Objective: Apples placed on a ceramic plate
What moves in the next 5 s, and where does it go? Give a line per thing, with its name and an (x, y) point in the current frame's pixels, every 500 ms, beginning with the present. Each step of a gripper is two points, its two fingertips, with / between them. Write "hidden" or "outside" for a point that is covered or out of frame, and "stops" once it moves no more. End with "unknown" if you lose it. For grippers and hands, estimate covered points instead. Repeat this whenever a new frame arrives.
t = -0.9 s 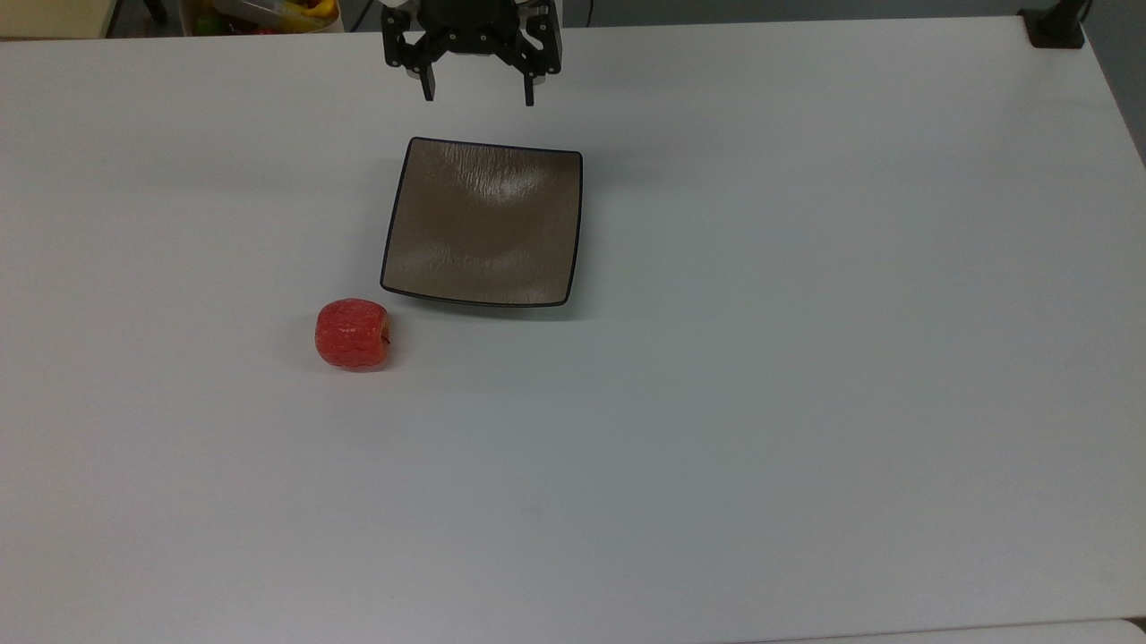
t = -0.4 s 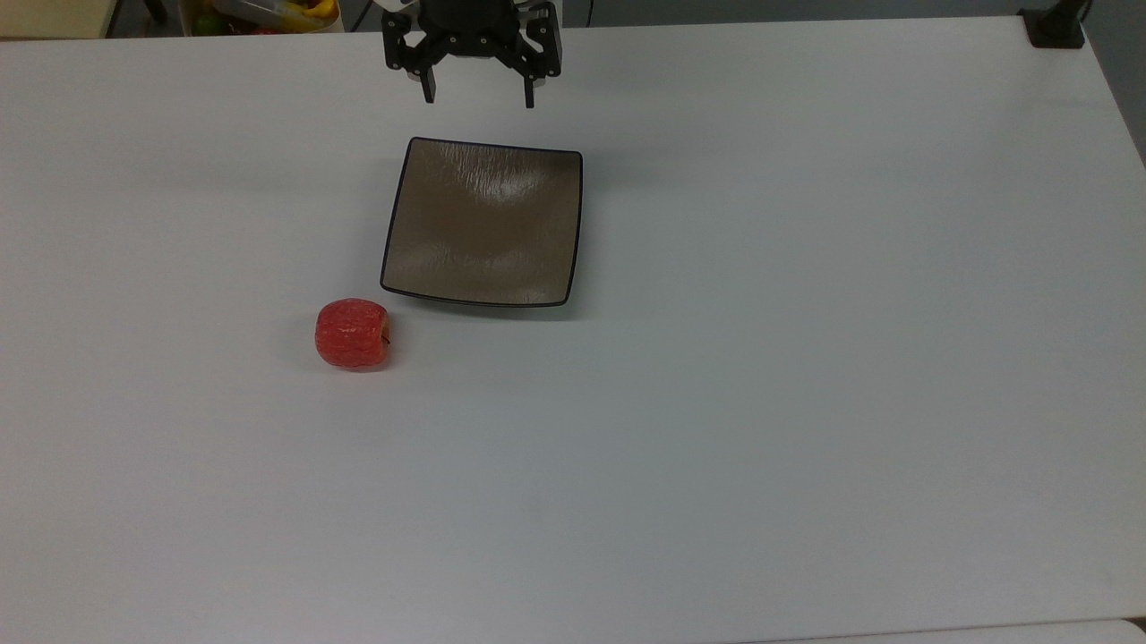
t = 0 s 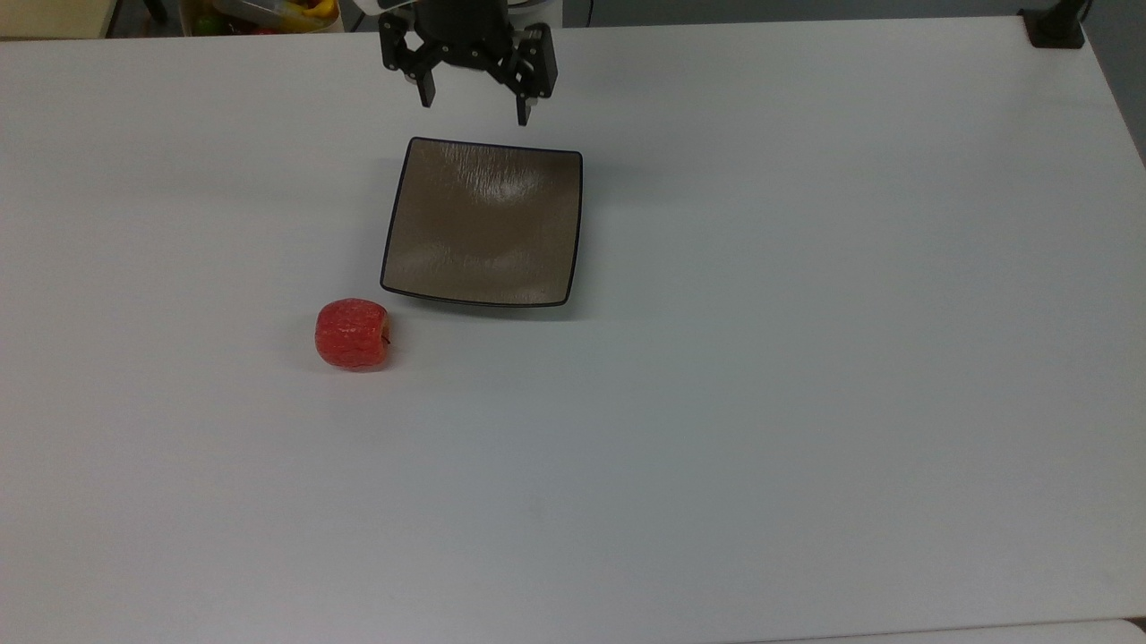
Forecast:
red apple: (353, 334) (353, 334) (353, 334) (353, 334) (356, 328) (356, 330) (350, 333) (323, 329) (351, 283) (408, 252) (478, 192)
gripper: (432, 103)/(520, 118) (370, 163)/(429, 206) (326, 230)/(343, 288) (329, 279)/(335, 338) (339, 296)/(347, 355) (335, 316)/(342, 360) (330, 320)/(336, 364) (298, 318)/(300, 362) (313, 271)/(322, 312) (383, 240)/(403, 280) (398, 227)/(430, 281)

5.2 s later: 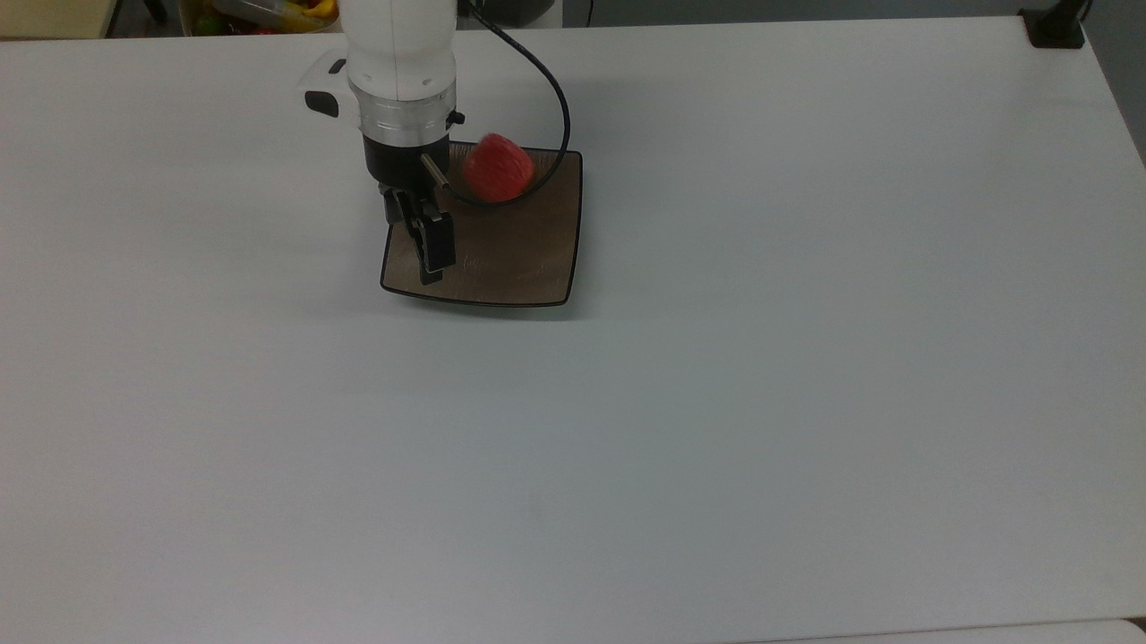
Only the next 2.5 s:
red apple: (498, 168) (493, 230) (494, 226) (488, 225) (484, 207) (482, 207)
gripper: (398, 227)/(430, 281) (404, 201)/(462, 247) (387, 143)/(470, 161) (418, 123)/(503, 125) (451, 115)/(537, 114) (450, 116)/(536, 114)

